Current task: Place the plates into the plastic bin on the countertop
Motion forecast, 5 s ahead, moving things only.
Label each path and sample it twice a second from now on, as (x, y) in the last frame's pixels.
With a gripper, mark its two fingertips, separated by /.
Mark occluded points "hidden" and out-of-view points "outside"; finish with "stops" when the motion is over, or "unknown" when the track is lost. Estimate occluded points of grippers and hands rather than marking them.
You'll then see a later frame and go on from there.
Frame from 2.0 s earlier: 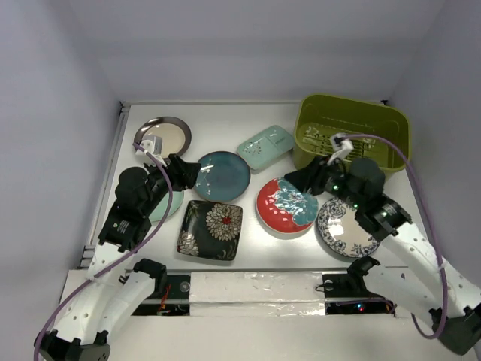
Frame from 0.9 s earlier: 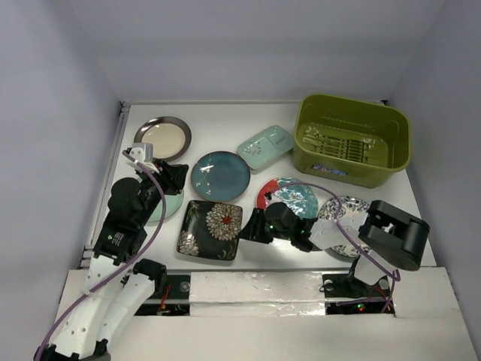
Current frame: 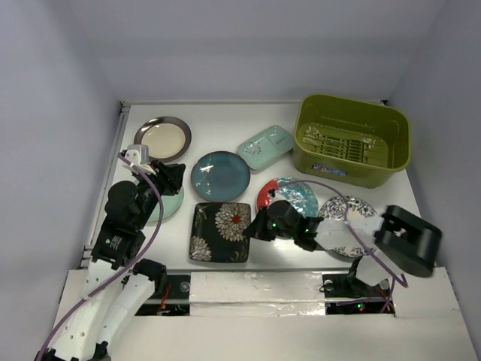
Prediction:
black square floral plate: (220, 232) (296, 117) (361, 100) (346, 125) (342, 141) (341, 147) stops
dark teal round plate: (220, 177) (220, 177) (220, 177) (220, 177) (220, 177) (220, 177) (220, 177) (220, 177) (220, 177) (220, 178) (235, 169)
robot's left gripper: (178, 164)/(183, 164) (172, 165)/(178, 165) (175, 171)/(182, 172) stops
robot's right gripper: (243, 232)/(243, 233) (318, 130)/(318, 131) (380, 110)/(380, 110) (367, 129)/(367, 129) (360, 146)/(360, 146) (362, 145)/(372, 153) (334, 108)/(334, 108) (244, 175)/(252, 176) (243, 173)/(253, 175) (240, 177)/(241, 177) (250, 176)/(250, 176)

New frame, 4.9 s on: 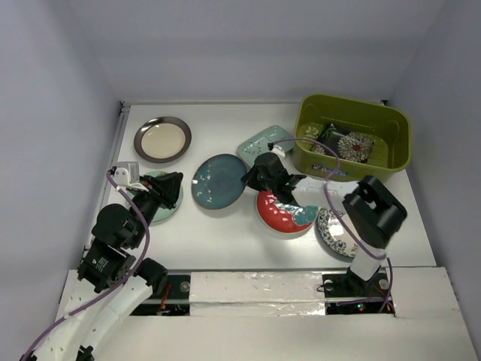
dark teal round plate: (219, 181) (296, 122) (341, 125) (343, 139) (342, 144) (345, 150) stops
red and teal plate: (287, 205) (287, 205) (287, 205) (287, 205) (287, 205) (287, 205) (287, 205) (290, 205) (269, 201) (253, 198) (249, 196)
robot's left gripper: (177, 172)/(182, 172) (176, 172)/(180, 172) (175, 172)/(180, 172) (180, 171)/(186, 172) (212, 186)/(220, 186) (231, 205)/(245, 205) (245, 205)/(260, 204) (262, 200)/(265, 200) (246, 196)/(249, 196) (221, 187)/(223, 186) (220, 189)/(222, 188)
robot's right gripper: (244, 177)/(244, 177) (306, 130)/(306, 130) (374, 131)/(374, 131) (366, 144)/(366, 144) (362, 148)/(367, 155) (362, 145)/(376, 163) (371, 133)/(385, 150) (350, 142)/(356, 147) (310, 167)/(325, 173) (276, 188)/(292, 191) (269, 185)/(270, 186)

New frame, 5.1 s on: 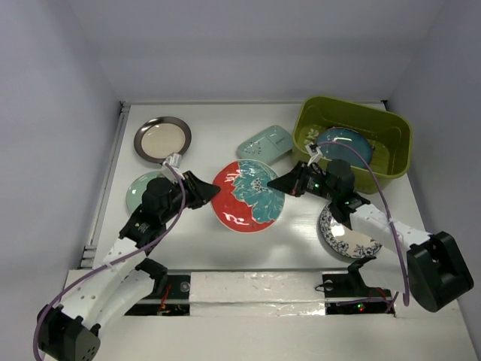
red and teal plate: (248, 196) (277, 149) (351, 131) (347, 144) (348, 149) (343, 148) stops
white plate with blue floral rim: (352, 227) (352, 227) (352, 227) (352, 227) (352, 227) (352, 227) (353, 227) (353, 227) (337, 233) (280, 209) (256, 202)
robot's left gripper: (216, 188)/(219, 187) (179, 162)/(198, 164) (162, 176)/(186, 177) (168, 180)/(192, 183) (206, 189)/(223, 192) (253, 216)/(260, 218) (298, 221)/(307, 225) (320, 218)/(332, 223) (308, 222)/(311, 222) (236, 197)/(239, 197) (227, 192)/(229, 191)
robot's right gripper: (269, 183)/(269, 183) (305, 141)/(305, 141) (373, 135)/(373, 135) (367, 148)/(368, 148) (366, 141)/(379, 159) (384, 133)/(395, 145) (361, 134)/(361, 134) (343, 157)/(345, 158) (333, 162)/(343, 165) (305, 186)/(319, 187) (280, 196)/(291, 196)

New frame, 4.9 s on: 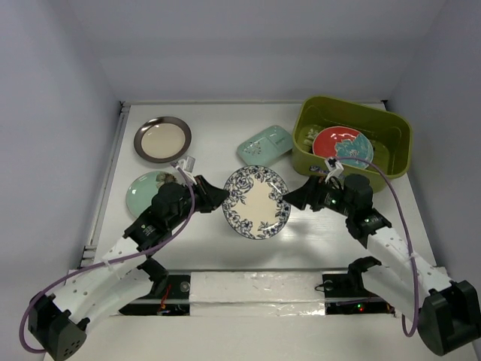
white plate with blue floral rim: (256, 202) (253, 201) (287, 138) (344, 124) (345, 137) (344, 145) stops
mint round flower plate: (155, 196) (155, 196) (155, 196) (155, 196) (155, 196) (155, 196) (155, 196) (155, 196) (151, 199) (217, 149) (316, 110)
robot's left gripper: (226, 191)/(228, 191) (222, 186)/(226, 186) (184, 169)/(202, 169) (158, 178)/(180, 177) (155, 180)/(179, 178) (153, 180)/(176, 179) (158, 180)/(166, 180) (158, 181)/(162, 180) (157, 181)/(163, 180) (152, 181)/(160, 180) (157, 180)/(167, 180)
robot's right gripper: (282, 197)/(293, 196) (279, 194)/(279, 194) (316, 143)/(316, 143) (366, 134)/(366, 134) (366, 149)/(366, 149) (370, 139)/(383, 155) (296, 137)/(296, 137) (188, 189)/(199, 190) (175, 198)/(175, 198) (211, 192)/(211, 192) (352, 115)/(352, 115)

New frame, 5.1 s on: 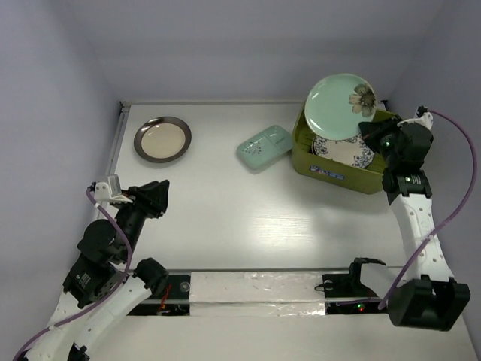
mint round flower plate: (340, 107) (345, 134) (346, 143) stops
mint rectangular divided plate: (265, 147) (265, 147) (265, 147) (265, 147) (265, 147) (263, 149) (251, 159) (232, 166) (225, 175) (226, 171) (261, 147)
robot's left gripper: (158, 180)/(167, 179) (161, 180)/(170, 179) (177, 179)/(190, 177) (205, 182)/(219, 179) (230, 173)/(247, 166) (246, 159)/(254, 154) (225, 173)/(227, 172) (202, 181)/(204, 180) (197, 188)/(198, 187) (197, 189)/(199, 188) (190, 169)/(202, 162)
robot's right gripper: (361, 123)/(361, 123) (363, 148)/(363, 148) (362, 151)/(366, 157) (368, 137)/(380, 154) (356, 156)/(360, 160) (332, 170)/(336, 172) (305, 178)/(314, 177) (238, 210)/(254, 212) (225, 186)/(239, 189) (236, 177)/(239, 178) (276, 150)/(277, 150)

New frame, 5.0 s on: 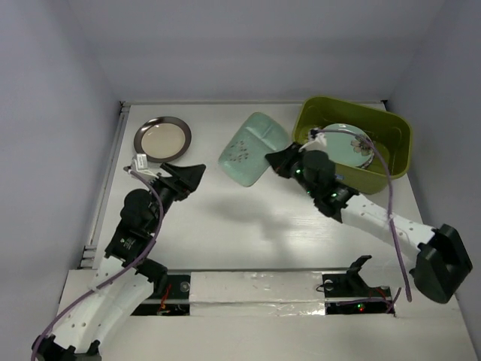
mint rectangular divided plate: (254, 150) (358, 114) (353, 135) (352, 141) stops
cream plate with metallic rim: (162, 139) (162, 139) (162, 139) (162, 139) (162, 139) (167, 133) (184, 149) (215, 149) (227, 160) (257, 157) (346, 126)
robot's left gripper: (191, 172)/(203, 165) (185, 162)/(199, 151) (161, 166)/(170, 152) (147, 171)/(156, 155) (155, 169)/(160, 158) (159, 150)/(160, 148) (174, 169)/(175, 166) (194, 168)/(195, 166) (202, 177)/(202, 175) (195, 172)/(205, 165) (180, 173)/(199, 170)
robot's right gripper: (269, 153)/(269, 153) (364, 127)/(364, 128) (360, 144)/(361, 145) (356, 144)/(362, 156) (358, 145)/(367, 157) (348, 157)/(357, 164) (288, 170)/(299, 170) (259, 160)/(274, 162) (248, 159)/(258, 161) (284, 152)/(284, 152) (365, 135)/(365, 135)

